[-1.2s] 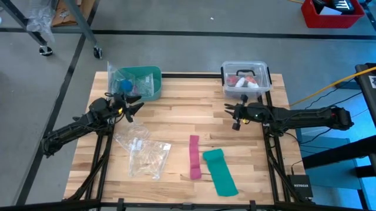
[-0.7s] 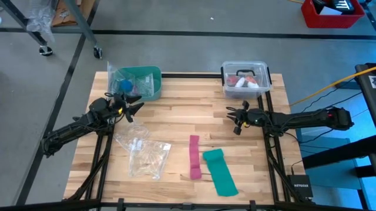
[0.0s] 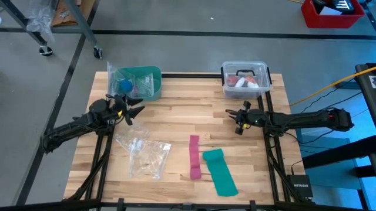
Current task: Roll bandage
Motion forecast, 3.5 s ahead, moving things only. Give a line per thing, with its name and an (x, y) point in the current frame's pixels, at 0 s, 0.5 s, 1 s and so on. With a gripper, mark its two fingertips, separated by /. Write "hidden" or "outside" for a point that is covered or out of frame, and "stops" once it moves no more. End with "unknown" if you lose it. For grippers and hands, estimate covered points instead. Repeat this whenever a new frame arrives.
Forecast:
robot's left gripper: (143, 100)/(145, 107) (146, 107)/(146, 115) stops
robot's right gripper: (230, 116)/(230, 114) (230, 109)/(231, 107) (234, 105)/(235, 102) stops

